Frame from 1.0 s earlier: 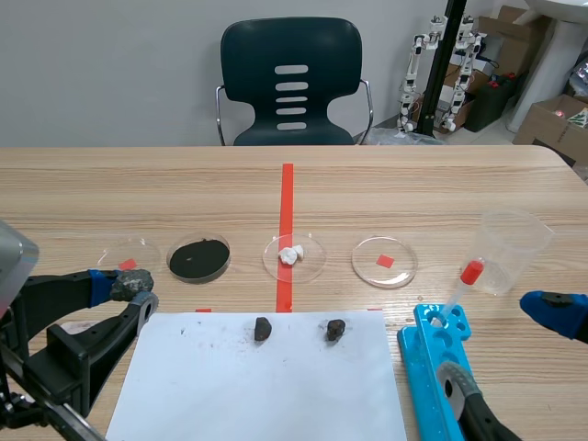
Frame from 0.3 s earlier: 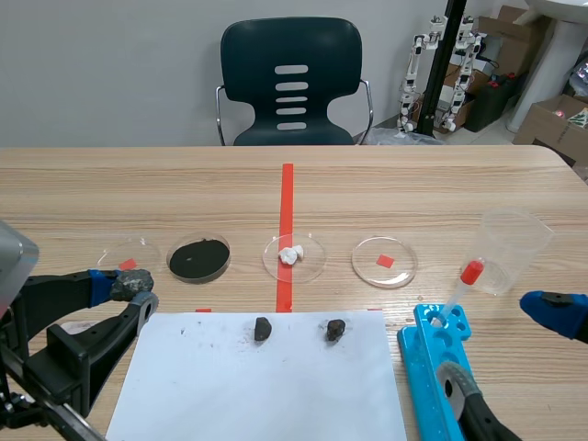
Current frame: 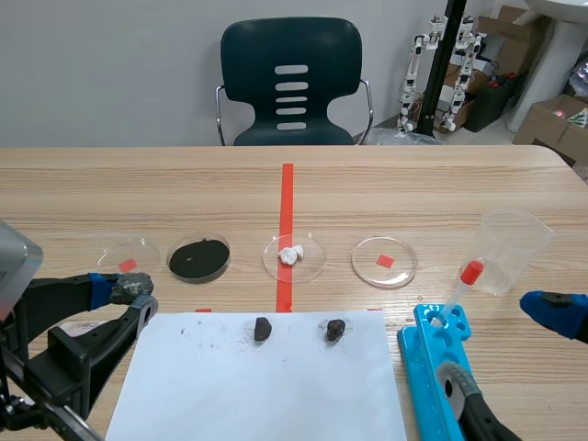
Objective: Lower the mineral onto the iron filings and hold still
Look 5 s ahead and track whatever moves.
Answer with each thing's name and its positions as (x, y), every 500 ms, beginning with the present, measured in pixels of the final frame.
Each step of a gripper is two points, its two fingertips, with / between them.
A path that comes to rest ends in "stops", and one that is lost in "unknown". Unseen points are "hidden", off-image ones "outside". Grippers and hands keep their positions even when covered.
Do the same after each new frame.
dark gray mineral: (132, 289) (134, 304) hidden hidden hidden hidden hidden hidden hidden hidden hidden
robot's left gripper: (126, 289)/(141, 299) (129, 305)/(143, 311) (163, 264)/(174, 265) (181, 239)/(192, 239) (180, 251)/(191, 251) (185, 257)/(195, 257) (192, 262)/(203, 262) (192, 263)/(203, 263) (191, 263)/(202, 263) (191, 263)/(201, 263) (180, 222)/(191, 222)

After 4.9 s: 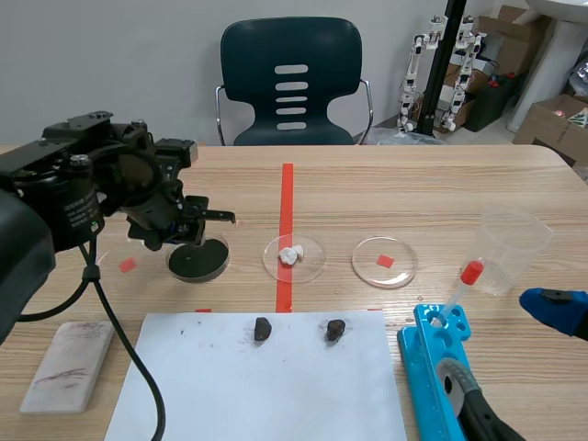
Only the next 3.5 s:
dark gray mineral: hidden hidden (150, 245) (156, 263) stops
robot's left gripper: (183, 236)/(194, 237) (160, 177)/(173, 179) (143, 237)/(159, 244) (150, 268)/(165, 278) stops

